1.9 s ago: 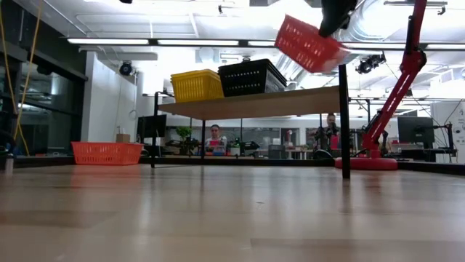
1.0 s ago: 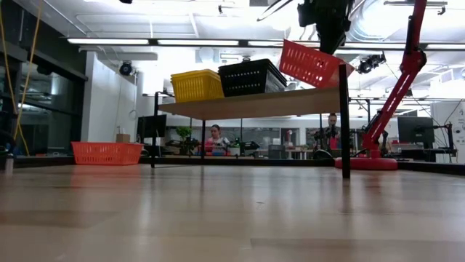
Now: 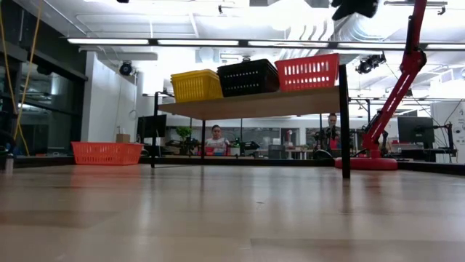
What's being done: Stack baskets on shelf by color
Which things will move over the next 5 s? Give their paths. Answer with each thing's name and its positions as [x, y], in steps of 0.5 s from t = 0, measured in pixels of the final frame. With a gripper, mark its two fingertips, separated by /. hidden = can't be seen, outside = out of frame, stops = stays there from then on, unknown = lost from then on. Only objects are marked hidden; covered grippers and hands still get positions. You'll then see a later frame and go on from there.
robot's right gripper: [332, 9]/[334, 19] outside outside outside outside outside outside outside stops

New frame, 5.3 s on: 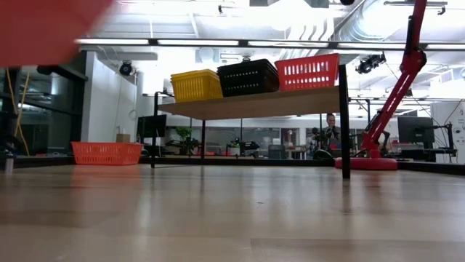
red plastic basket: [40, 23] [188, 55] [203, 60] [217, 64] [231, 52] [287, 10] [309, 2] [309, 16] [310, 35] [312, 44] [310, 48]
robot's left gripper: [8, 25]/[8, 24] [148, 58]/[148, 58] [166, 73]/[166, 73] [169, 68]/[169, 68] [177, 34]/[181, 27] outside outside outside outside outside outside
robot's right gripper: outside outside [258, 8]/[272, 30] [247, 39]/[260, 50] [265, 49]/[265, 50] [280, 11]/[280, 11] outside [305, 13]/[305, 13] [307, 43]/[307, 43] [313, 44]/[313, 44] [311, 45]/[311, 45]

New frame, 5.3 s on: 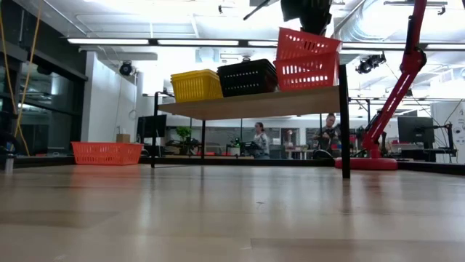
red plastic basket: [308, 51] [307, 61] [307, 68] stops
red plastic basket: [107, 153] [107, 153] [107, 153] [107, 153] [107, 153] [107, 153] [107, 153] [105, 152] [101, 142] [116, 100] [143, 35]
robot's left gripper: outside outside outside outside outside [125, 101]/[130, 98] [115, 134]/[117, 137] [116, 144]/[116, 150] [111, 148]/[111, 148] [130, 87]/[130, 87] outside
robot's right gripper: [308, 53]/[308, 53] [308, 54]/[309, 57] [310, 16]/[311, 29] outside outside outside outside outside outside outside outside

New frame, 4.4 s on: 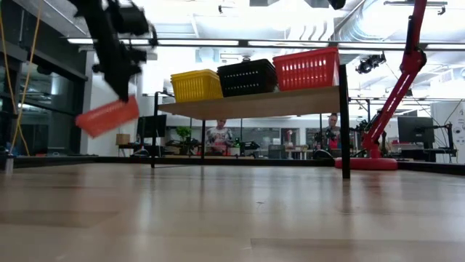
red plastic basket: [108, 116] [141, 42] [153, 7] [156, 12] [198, 25] [222, 28] [238, 20] [263, 9] [286, 11] [307, 33] [308, 43]
robot's left gripper: [126, 104]/[126, 104] [149, 8]/[149, 8] outside outside outside outside outside outside outside outside outside
robot's right gripper: outside outside outside outside outside outside outside outside outside [300, 29]/[300, 29] [307, 41]/[307, 41]

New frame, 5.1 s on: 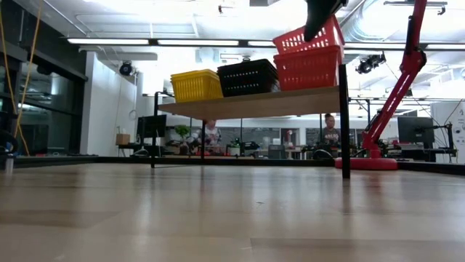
red plastic basket: [309, 45] [310, 47] [310, 59] [310, 63] stops
robot's left gripper: outside outside outside outside outside outside outside outside [112, 30]/[112, 30] [119, 60]/[119, 60] [120, 62]/[120, 62]
robot's right gripper: [308, 42]/[308, 42] [308, 43]/[308, 43] [313, 42]/[316, 42] [332, 22]/[333, 25] outside outside outside outside outside outside outside

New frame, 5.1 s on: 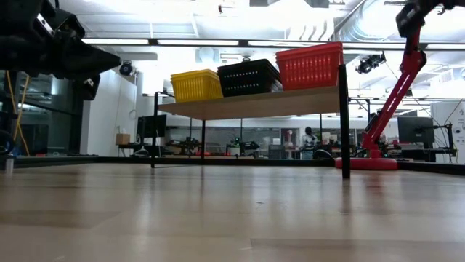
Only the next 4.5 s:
robot's right gripper: outside outside [381, 23]/[381, 23] [372, 50]/[372, 50] [367, 78]/[367, 78] stops

